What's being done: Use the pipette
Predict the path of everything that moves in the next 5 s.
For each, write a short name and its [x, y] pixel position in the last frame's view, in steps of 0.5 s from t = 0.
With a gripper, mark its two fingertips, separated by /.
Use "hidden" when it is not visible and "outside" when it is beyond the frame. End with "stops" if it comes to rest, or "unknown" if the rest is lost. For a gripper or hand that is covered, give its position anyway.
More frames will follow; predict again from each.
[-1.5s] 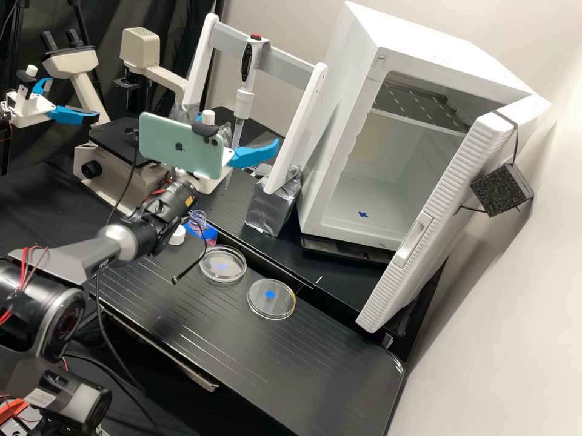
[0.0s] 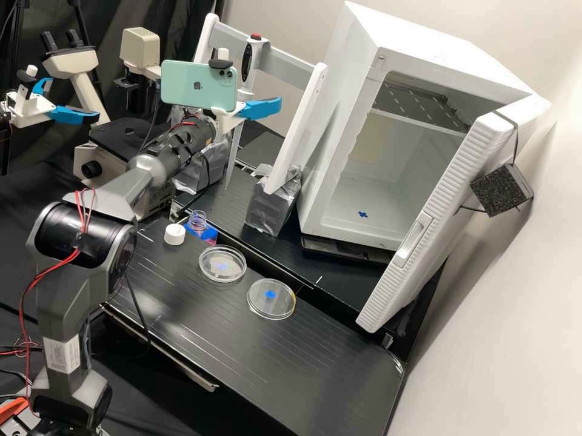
white pipette with red button: [243, 103] [243, 103] [243, 103] [242, 103] [241, 102] [243, 99] [251, 95] [240, 105] [228, 114] [223, 125] [221, 138]
robot's right gripper: [260, 96]/[247, 94] [261, 97]/[248, 95] [261, 97]/[248, 95] [259, 97]/[246, 94] [255, 96]/[242, 92] [255, 96]/[242, 92] [272, 85]/[258, 80] [269, 93]/[255, 87] [250, 109]/[236, 103] [238, 121]/[224, 115] [238, 132]/[225, 126]

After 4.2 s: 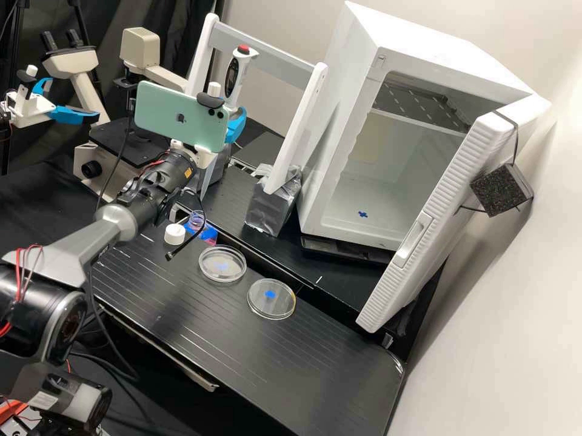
white pipette with red button: [224, 118] [222, 130] [220, 143] [217, 156] [212, 171] [212, 172] [213, 154] [214, 137] [217, 138] [221, 144] [225, 150]
robot's right gripper: [242, 112]/[227, 106] [237, 130]/[224, 124] [238, 133]/[225, 127] [232, 150]/[218, 144] [225, 161]/[212, 155] [228, 176]/[215, 170] [231, 167]/[218, 161] [230, 134]/[216, 127] [249, 136]/[234, 129] [240, 145]/[225, 141] [241, 146]/[226, 142]

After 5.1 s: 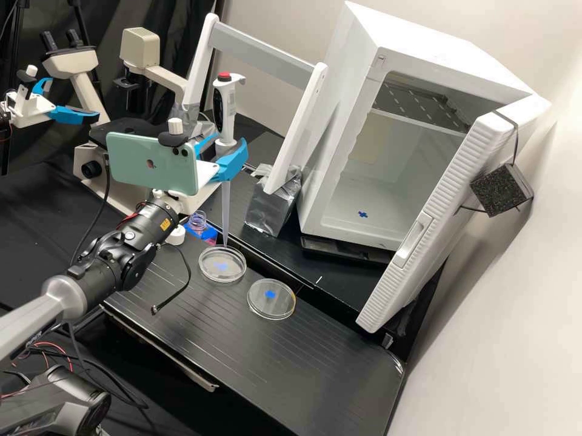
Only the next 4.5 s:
white pipette with red button: [226, 151] [229, 126] [233, 101] [242, 73] [246, 84] [248, 92] [248, 99] [248, 103] stops
robot's right gripper: [241, 145]/[226, 142] [241, 147]/[226, 144] [247, 116]/[231, 113] [258, 68]/[243, 65] [256, 81]/[241, 78] [262, 84]/[247, 81] [261, 96]/[247, 93] [287, 106]/[221, 91] [283, 114]/[218, 96] [288, 134]/[222, 106]

